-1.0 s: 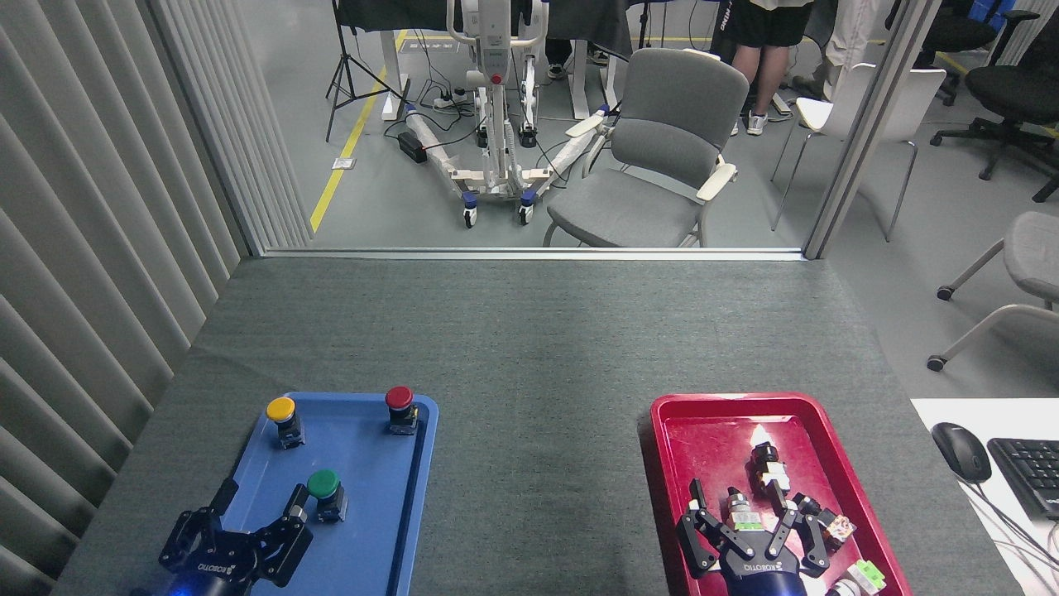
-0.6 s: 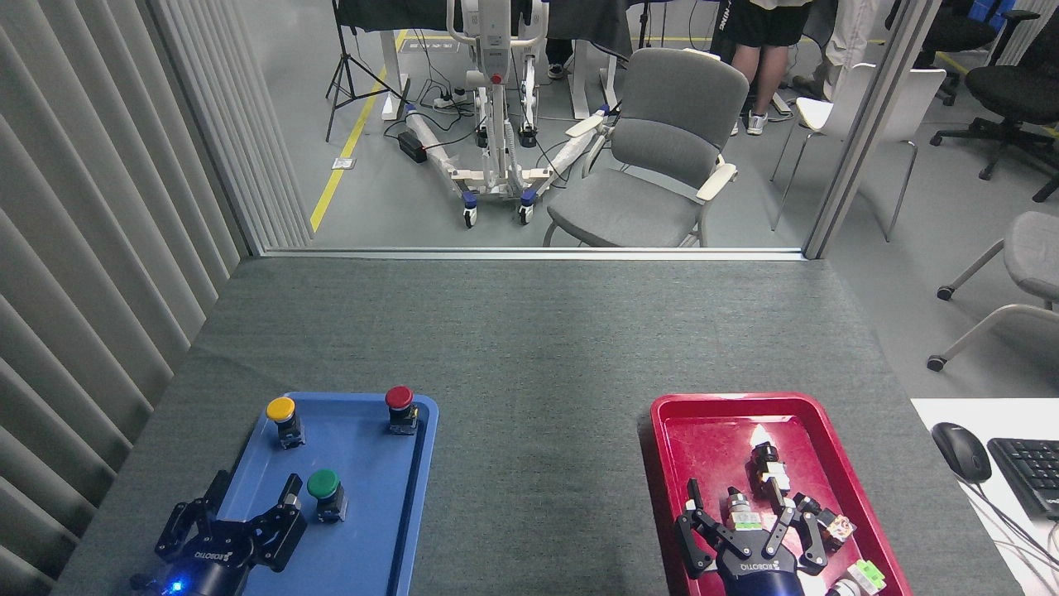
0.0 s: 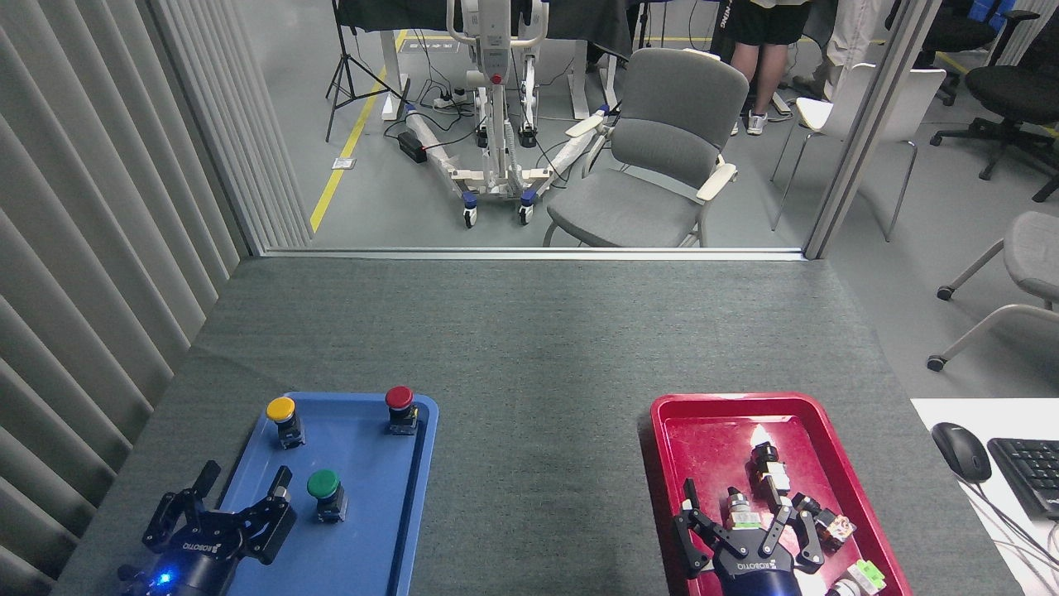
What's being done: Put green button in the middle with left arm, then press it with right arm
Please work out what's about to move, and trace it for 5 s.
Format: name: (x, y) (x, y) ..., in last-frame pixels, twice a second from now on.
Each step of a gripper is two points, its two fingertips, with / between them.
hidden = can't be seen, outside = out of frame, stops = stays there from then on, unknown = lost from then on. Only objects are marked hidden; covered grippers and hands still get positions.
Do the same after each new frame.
green push button: (328, 495) (328, 495) (328, 495) (328, 495) (328, 495) (328, 495) (328, 495) (312, 497) (404, 455) (522, 476) (535, 492)
robot's left gripper: (216, 457)/(282, 461) (217, 455)/(283, 459) (225, 454)/(290, 460) (231, 450)/(295, 457) (247, 475)/(313, 483) (267, 489)/(331, 494) (308, 479)/(337, 481) (329, 485)/(329, 485) (430, 441)/(430, 441) (536, 467)/(539, 469) (525, 462)/(576, 496)
robot's right gripper: (761, 477)/(689, 480) (765, 471)/(693, 477) (791, 471)/(719, 474) (793, 473)/(721, 476) (795, 473)/(723, 477) (793, 472)/(722, 476) stops

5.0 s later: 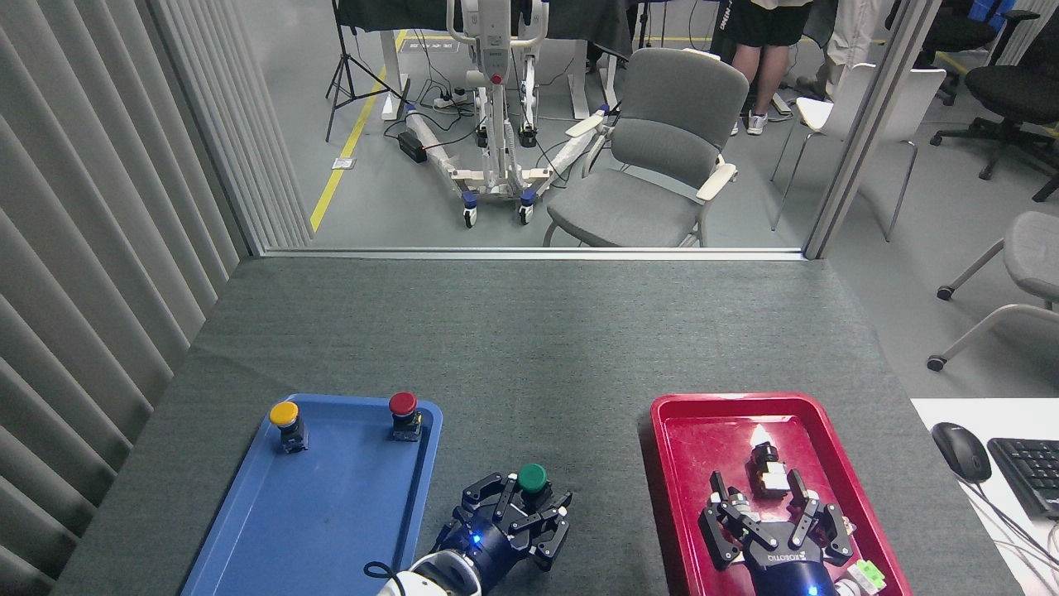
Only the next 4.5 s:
robot's left gripper: (525, 462)/(576, 496) (464, 427)/(518, 457) (298, 429)/(363, 441) (243, 457)/(310, 460) (226, 455)/(294, 456) (225, 455)/(293, 456) (212, 455)/(280, 454) (206, 456)/(275, 454) (202, 464)/(271, 461) (187, 470)/(257, 465)
robot's right gripper: (787, 470)/(716, 474) (718, 465)/(718, 465) (630, 445)/(630, 445) (558, 460)/(558, 460) (550, 474)/(550, 474) (592, 444)/(536, 462) (701, 440)/(636, 450) (801, 488)/(730, 490) stops

